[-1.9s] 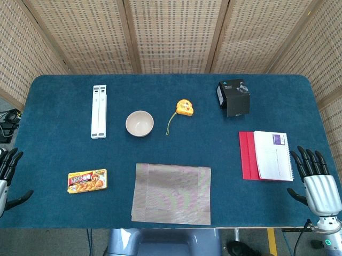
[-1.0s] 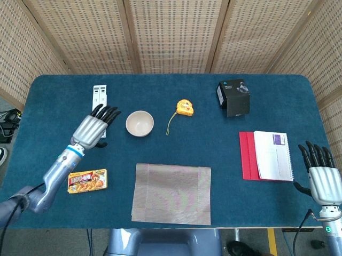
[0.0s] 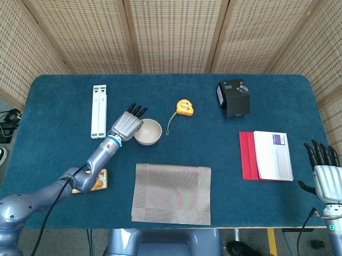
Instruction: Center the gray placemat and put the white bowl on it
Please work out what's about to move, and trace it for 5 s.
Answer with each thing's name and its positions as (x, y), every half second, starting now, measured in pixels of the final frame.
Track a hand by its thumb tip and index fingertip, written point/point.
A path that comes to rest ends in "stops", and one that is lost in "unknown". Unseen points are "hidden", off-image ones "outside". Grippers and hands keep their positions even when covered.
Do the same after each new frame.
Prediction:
white bowl: (148, 132) (108, 108) (82, 118) (68, 125) stops
left robot hand: (137, 132)/(142, 125) (98, 119)/(100, 108) (73, 131)/(74, 120) (64, 138)/(67, 119) (91, 163)/(101, 139) (122, 205)/(136, 194) (134, 215)/(145, 208) (140, 218)/(149, 213) (143, 217)/(151, 213) (144, 215)/(150, 212) (145, 214)/(149, 210)
right robot hand: (299, 182)/(305, 143) (293, 185)/(297, 146) (289, 186)/(293, 148) (288, 187)/(290, 149) (289, 187)/(291, 149) (290, 186)/(293, 148) stops

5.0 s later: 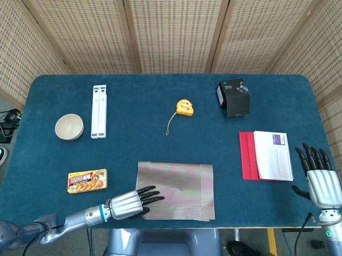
gray placemat: (175, 191) (174, 191) (176, 178) (174, 165) (172, 164) (172, 165) (172, 165) (172, 165) (172, 165) (170, 164) (169, 162)
left robot hand: (145, 214)/(149, 210) (153, 189)/(157, 183) (153, 146)/(155, 139) (141, 119)/(142, 112) (125, 114)/(125, 89) (97, 127)/(94, 88) (67, 155)/(62, 116) (59, 162)/(54, 123) (59, 163)/(55, 124) (61, 163)/(56, 124) (61, 164)/(58, 125)
right robot hand: (292, 186)/(296, 148) (292, 186)/(295, 148) (294, 185)/(298, 148) (295, 185)/(299, 147) (292, 186)/(294, 148) (273, 196)/(262, 162) (225, 203)/(213, 190) (198, 208)/(184, 200) (193, 207)/(178, 199) (192, 205)/(178, 197) (192, 203)/(179, 195)

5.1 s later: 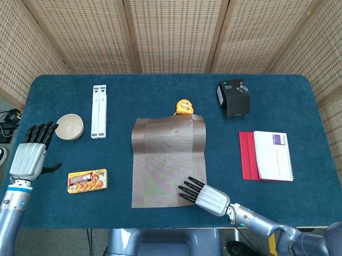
gray placemat: (169, 162) (173, 165) (180, 167) (195, 166) (205, 158) (207, 156) stops
left robot hand: (61, 164)/(58, 125) (62, 165)/(59, 125) (63, 165)/(60, 126) (64, 165)/(61, 126) (64, 165)/(62, 127) (76, 168)/(79, 130) (117, 177)/(135, 146) (143, 181)/(167, 159) (152, 181)/(176, 161) (156, 176)/(175, 161) (158, 172)/(175, 159)
right robot hand: (192, 202)/(180, 195) (194, 203)/(192, 199) (207, 194)/(205, 190) (232, 166)/(229, 162) (237, 136)/(233, 130) (261, 145)/(253, 119) (275, 176)/(277, 142) (275, 179)/(278, 145) (274, 180)/(277, 146) stops

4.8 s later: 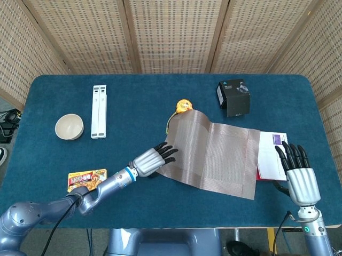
gray placemat: (209, 155) (209, 155) (210, 155) (210, 155) (211, 155) (211, 155) (210, 156) (197, 162) (184, 170) (179, 175) (178, 177)
left robot hand: (158, 174)/(175, 160) (160, 170)/(174, 158) (159, 165)/(169, 157) (158, 162)/(165, 156) (159, 160)/(164, 156) (161, 159)/(164, 157) (159, 161)/(163, 159) (149, 173)/(153, 170) (138, 190)/(143, 186) (134, 202)/(139, 198) (127, 209)/(146, 192)
right robot hand: (273, 181)/(276, 147) (273, 182)/(275, 147) (272, 182)/(275, 148) (271, 182)/(274, 148) (271, 183)/(274, 148) (270, 183)/(273, 148) (270, 184)/(272, 149) (268, 186)/(270, 151) (267, 187)/(269, 153) stops

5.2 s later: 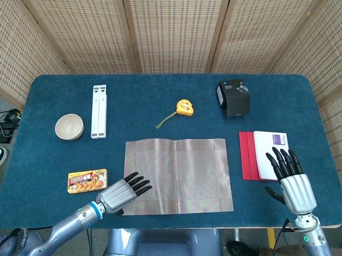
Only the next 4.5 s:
white bowl: (69, 127) (69, 127) (69, 127) (69, 127) (72, 121) (116, 129) (168, 163) (175, 174) stops
left robot hand: (122, 212)/(151, 187) (97, 161)/(107, 125) (75, 148)/(79, 119) (74, 145)/(74, 131) (74, 136)/(73, 130) (113, 144)/(114, 140) (159, 175)/(165, 168) (165, 185)/(177, 176) (158, 188)/(186, 167) (152, 179)/(179, 155)

